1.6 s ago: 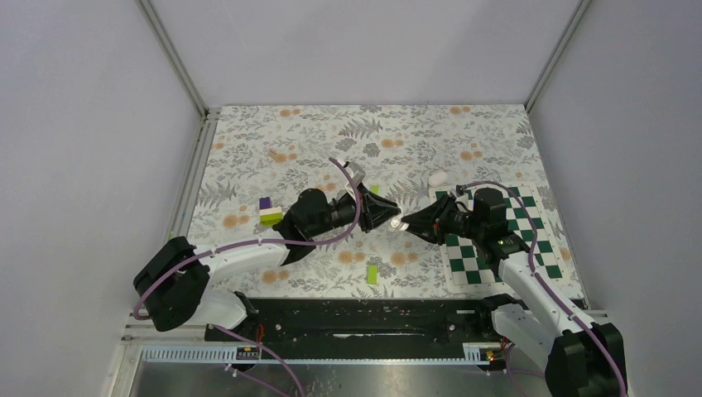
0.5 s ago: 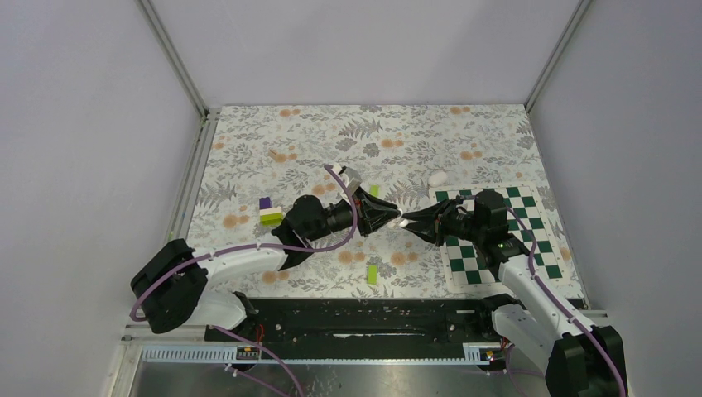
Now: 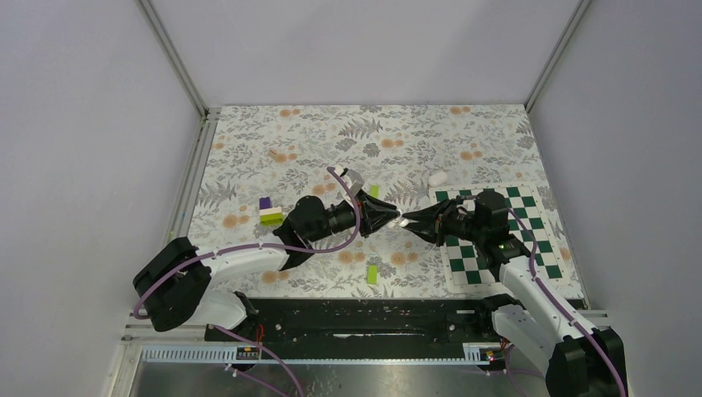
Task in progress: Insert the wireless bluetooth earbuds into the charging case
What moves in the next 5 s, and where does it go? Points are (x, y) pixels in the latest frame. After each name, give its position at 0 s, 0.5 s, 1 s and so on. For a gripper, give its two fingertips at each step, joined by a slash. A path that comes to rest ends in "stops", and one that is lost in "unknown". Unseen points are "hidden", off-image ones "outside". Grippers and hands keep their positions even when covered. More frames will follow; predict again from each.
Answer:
robot's left gripper: (397, 208)/(399, 211) (396, 209)/(399, 212) (395, 212)/(397, 216) (395, 215)/(397, 218) (398, 212)/(401, 215) (399, 211)/(402, 214) (396, 212)/(398, 216) (390, 216)/(399, 230) (378, 210)/(391, 224) (381, 206)/(382, 206) (389, 216)/(389, 217)

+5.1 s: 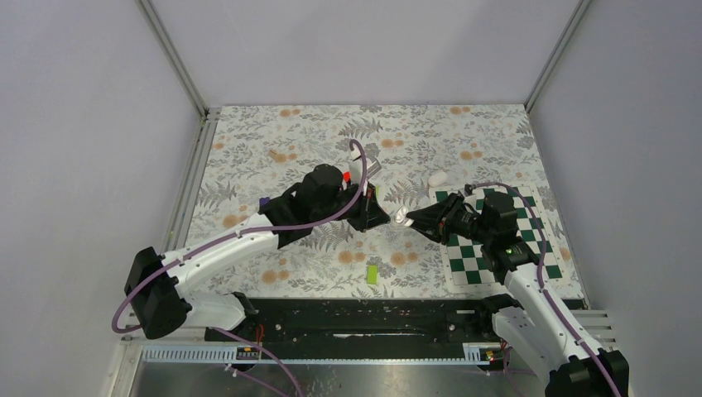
robot's left gripper: (390, 218)/(390, 219) (394, 219)/(394, 219) (394, 215)/(394, 215) (391, 210)/(392, 210) (392, 213)/(393, 214) (395, 214)/(395, 214) (395, 211)/(396, 212) (375, 199)/(377, 200) (364, 193)/(390, 213) (375, 200)/(398, 222) (375, 198)/(399, 219)

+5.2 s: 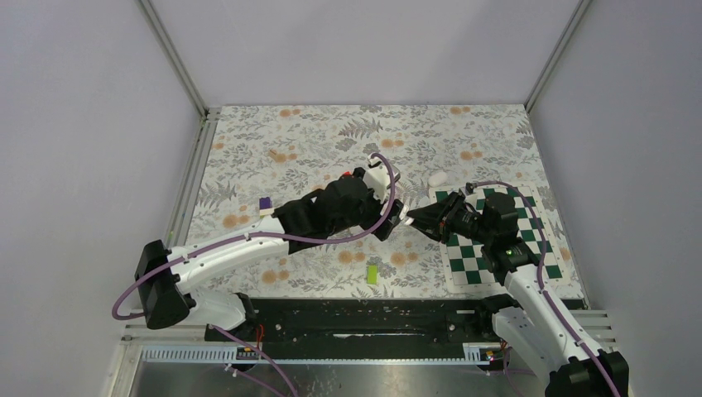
white earbud charging case: (405, 217) (405, 217) (404, 218) (403, 218) (403, 218) (403, 218) (403, 218) (403, 218) (406, 224) (411, 233) (411, 237)
robot's left gripper: (375, 198)/(399, 219) (374, 199)/(397, 218) (367, 198)/(390, 214) (368, 199)/(391, 214) (371, 198)/(393, 213) (363, 196)/(387, 207) (368, 203)/(389, 209) (372, 205)/(393, 211) (371, 196)/(393, 200) (359, 215)/(387, 232) (372, 227)/(399, 245)
robot's right gripper: (407, 213)/(407, 219) (407, 213)/(407, 219) (406, 214)/(407, 220) (406, 214)/(407, 220) (407, 214)/(407, 220) (407, 214)/(407, 220) (406, 213)/(406, 219) (406, 213)/(406, 219) (407, 220)/(408, 226) (413, 234)/(418, 238) (414, 235)/(418, 239)

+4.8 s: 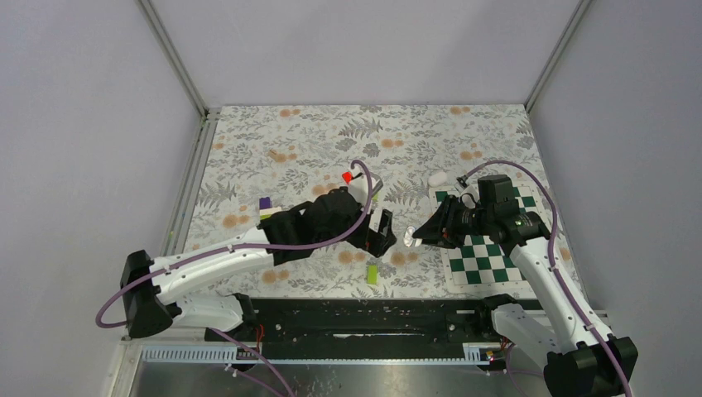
white earbud charging case: (411, 237) (411, 237) (412, 237) (412, 237) (412, 237) (413, 237) (414, 239) (416, 246) (416, 251) (415, 249) (403, 233)
robot's left gripper: (367, 222)/(396, 239) (383, 231)/(400, 241) (397, 233)/(410, 239) (399, 237)/(408, 240) (402, 238)/(408, 240) (404, 238)/(409, 240) (405, 239)/(409, 242) (408, 244)/(412, 247) (408, 240)/(414, 249) (404, 238)/(412, 248) (363, 218)/(376, 224)

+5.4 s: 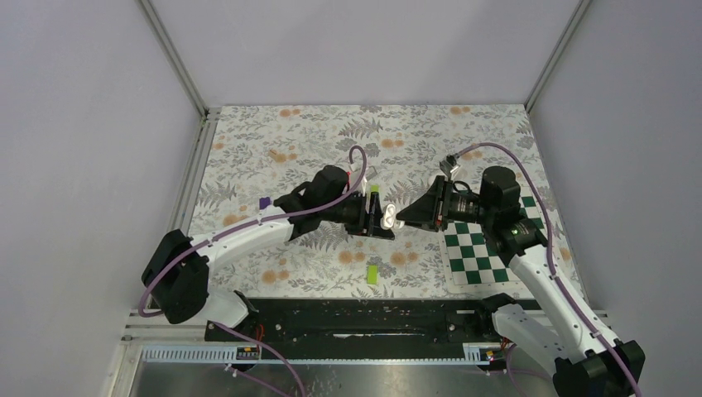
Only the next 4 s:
white earbud charging case: (391, 218) (387, 224) (390, 229) (387, 227) (381, 229) (381, 235) (380, 242) (380, 246) hidden
robot's left gripper: (383, 235)/(394, 236) (389, 233)/(398, 232) (386, 228)/(394, 227) (357, 221)/(371, 219) (312, 211)/(335, 206) (311, 216)/(333, 209) (311, 216)/(334, 209) (312, 220)/(334, 213) (296, 217)/(323, 211)
robot's right gripper: (396, 216)/(398, 219) (393, 221)/(395, 225) (395, 229)/(398, 232) (390, 224)/(393, 228) (375, 226)/(379, 230) (377, 241)/(382, 244) (385, 247)/(394, 251) (396, 249)/(406, 254) (383, 259)/(390, 260)

